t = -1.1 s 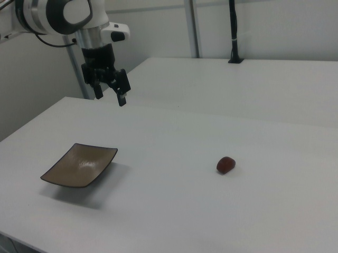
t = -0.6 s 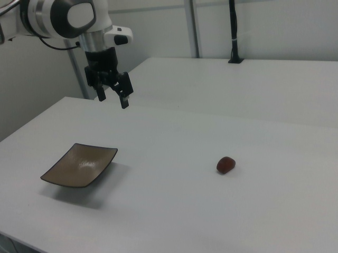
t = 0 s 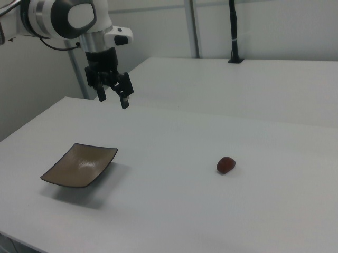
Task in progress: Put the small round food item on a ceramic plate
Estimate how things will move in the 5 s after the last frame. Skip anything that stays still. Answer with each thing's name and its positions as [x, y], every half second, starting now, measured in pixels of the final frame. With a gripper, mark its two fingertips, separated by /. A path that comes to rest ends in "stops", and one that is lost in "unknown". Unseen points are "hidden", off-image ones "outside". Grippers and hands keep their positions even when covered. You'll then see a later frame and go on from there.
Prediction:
gripper: [125, 107]/[104, 101] [134, 108]/[114, 101] [147, 104]/[130, 94] [160, 99]/[146, 88] [171, 97]/[157, 87] [193, 113]/[180, 101] [213, 136]/[201, 122] [228, 153]/[215, 140] [235, 166]/[219, 154] [234, 171]/[223, 163] [230, 168]/[228, 166]

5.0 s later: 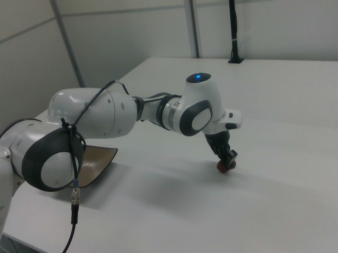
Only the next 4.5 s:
small reddish-brown food item: [226, 165] [195, 143] [158, 130] [111, 137] [70, 144] [76, 153] [82, 162] [82, 165] [79, 166] [77, 167]
gripper: [230, 168]/[228, 166] [214, 150]/[212, 148] [158, 125]/[156, 124] [97, 130]/[95, 130] [72, 148]/[69, 148] [81, 161]/[78, 160] [87, 167]/[84, 166] [91, 169]/[76, 164] [94, 137]/[75, 130] [109, 99]/[91, 90]

